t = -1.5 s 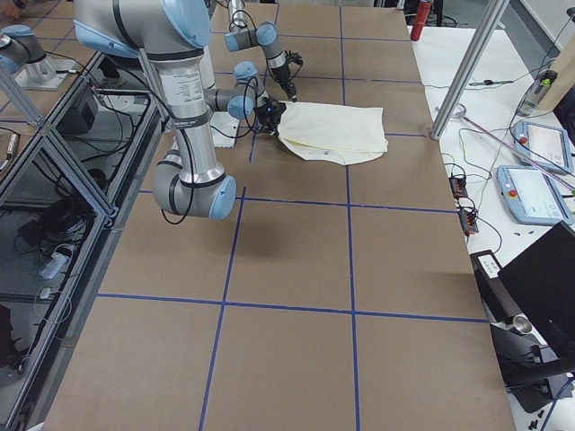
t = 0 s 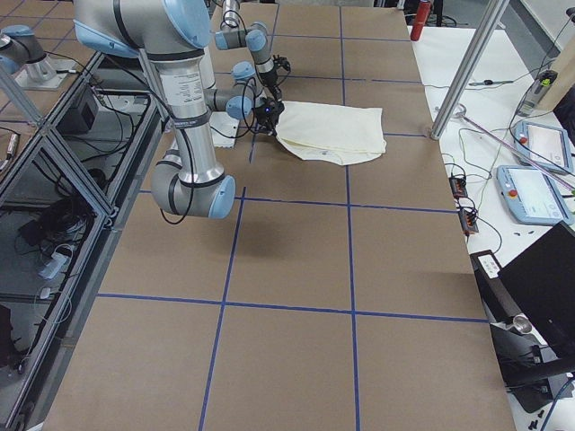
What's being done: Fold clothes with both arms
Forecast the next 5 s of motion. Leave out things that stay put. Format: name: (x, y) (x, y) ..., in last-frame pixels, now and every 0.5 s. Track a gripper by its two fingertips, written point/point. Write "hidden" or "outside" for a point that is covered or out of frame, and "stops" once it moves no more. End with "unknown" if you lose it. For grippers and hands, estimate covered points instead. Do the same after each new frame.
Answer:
cream shirt: (332, 131) (327, 130) (322, 129) (318, 128) (313, 128) (308, 128) (310, 128) (314, 127) stops
robot's left gripper: (279, 102)/(281, 104) (280, 103)/(281, 103) (270, 98)/(270, 98) (243, 89)/(243, 89) (263, 78)/(263, 78) (291, 76)/(292, 77) (310, 87)/(310, 87) (328, 94)/(328, 95) (332, 91)/(334, 93) (323, 88)/(323, 88) (316, 97)/(316, 97)
robot's right gripper: (276, 135)/(276, 136) (276, 136)/(276, 136) (273, 137)/(273, 137) (251, 125)/(251, 125) (271, 109)/(271, 109) (300, 114)/(300, 114) (321, 121)/(321, 121) (335, 131)/(335, 131) (339, 138)/(339, 138) stops

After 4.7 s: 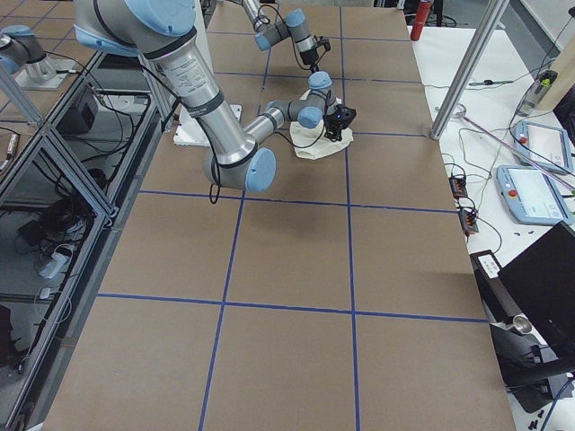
robot's left gripper: (321, 90)/(321, 90) (313, 100)/(313, 100) (301, 104)/(301, 104) (292, 104)/(292, 104) (285, 103)/(285, 103) (280, 95)/(280, 95) (285, 105)/(285, 105) (296, 108)/(296, 108) (302, 107)/(302, 107) (303, 104)/(303, 104) (303, 96)/(303, 96)

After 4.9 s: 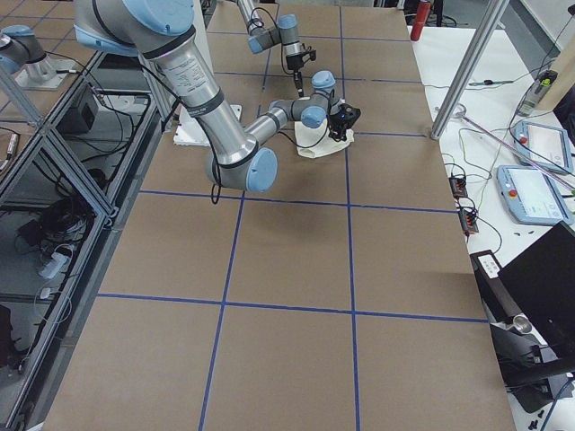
robot's left gripper: (303, 97)/(303, 97) (308, 85)/(308, 85) (316, 63)/(315, 64) (326, 32)/(324, 34) outside/(332, 0) outside outside outside outside outside/(312, 0) outside/(311, 1)
robot's right gripper: (345, 140)/(345, 140) (349, 138)/(346, 143) (354, 141)/(344, 157) (351, 167)/(343, 187) (337, 208)/(335, 232) (305, 233)/(304, 263) (293, 234)/(295, 263) stops

